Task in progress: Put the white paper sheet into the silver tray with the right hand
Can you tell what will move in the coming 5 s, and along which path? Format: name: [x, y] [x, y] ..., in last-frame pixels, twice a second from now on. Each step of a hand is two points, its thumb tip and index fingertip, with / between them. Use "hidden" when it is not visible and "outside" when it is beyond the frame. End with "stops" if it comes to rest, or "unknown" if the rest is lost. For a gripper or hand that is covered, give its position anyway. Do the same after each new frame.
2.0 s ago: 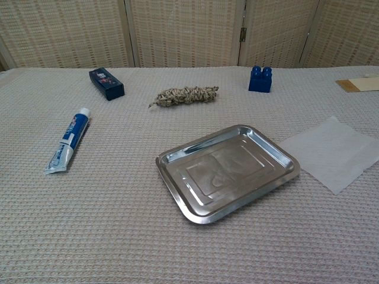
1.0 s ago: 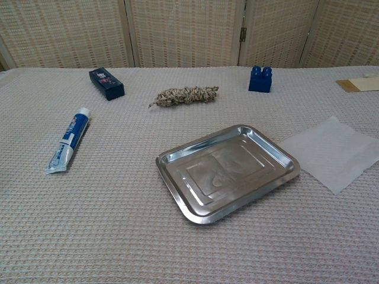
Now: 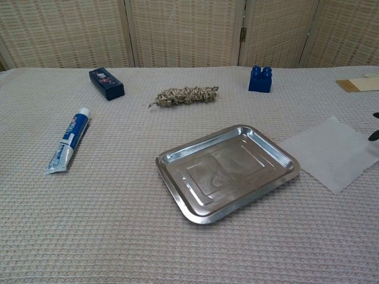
white paper sheet: [334, 151] [334, 151] [332, 149] [332, 141] [331, 143] [327, 143] [326, 132] [304, 88] [226, 138] [216, 163] [225, 169]
right robot hand: [378, 169]/[370, 139] [370, 167]/[352, 143] [364, 162]/[362, 156] [365, 151]/[371, 145] [364, 153]/[371, 148] [359, 153]/[365, 149] [358, 141]/[364, 137] [333, 106]/[340, 101] [257, 152]/[262, 148] [245, 174]/[250, 170] [257, 183]/[262, 180]

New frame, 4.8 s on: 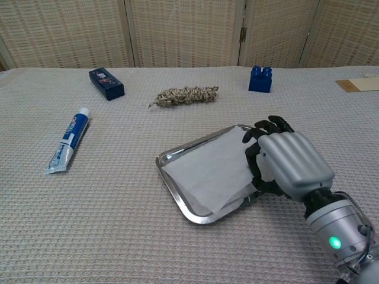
white paper sheet: [221, 168] [229, 171] [227, 173] [227, 173] [228, 173] [231, 174] [231, 174] [228, 174] stops
right robot hand: [253, 182]/[258, 178] [262, 186]/[266, 182] [259, 183]/[264, 179] [259, 183]/[237, 135] [259, 182]/[233, 122] [261, 182]/[233, 128] [260, 185]/[230, 137] [263, 193]/[229, 146] [275, 202]/[233, 153] [286, 216]/[242, 179] [277, 224]/[236, 189]

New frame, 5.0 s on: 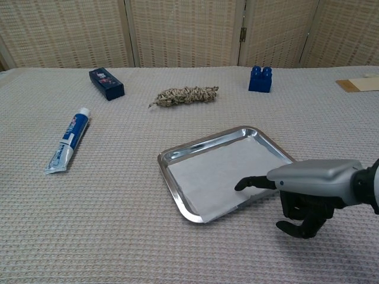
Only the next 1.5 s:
right robot hand: [277, 224]/[236, 189] [272, 217]/[232, 181] [284, 200]/[245, 159] [349, 154]/[312, 96]

